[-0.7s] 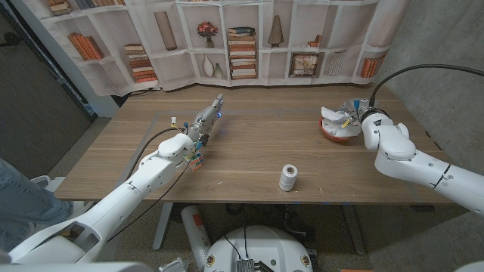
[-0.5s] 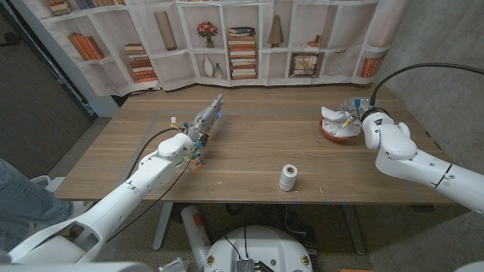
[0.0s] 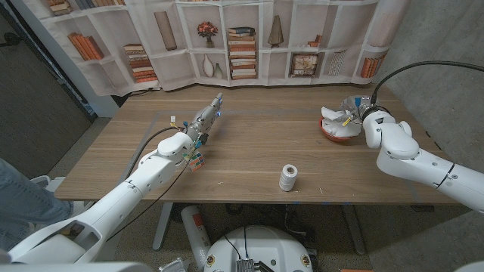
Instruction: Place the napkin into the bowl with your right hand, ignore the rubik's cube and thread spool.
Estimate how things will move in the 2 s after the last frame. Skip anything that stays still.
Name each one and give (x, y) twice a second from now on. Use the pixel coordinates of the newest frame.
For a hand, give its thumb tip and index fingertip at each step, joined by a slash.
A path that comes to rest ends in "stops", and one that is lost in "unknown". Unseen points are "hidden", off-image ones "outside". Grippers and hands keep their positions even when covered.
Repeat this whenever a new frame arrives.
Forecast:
right robot hand: (333, 122)/(340, 111) (335, 118)/(343, 104) (334, 112)/(341, 98) (331, 108)/(337, 95) (328, 104)/(333, 92)

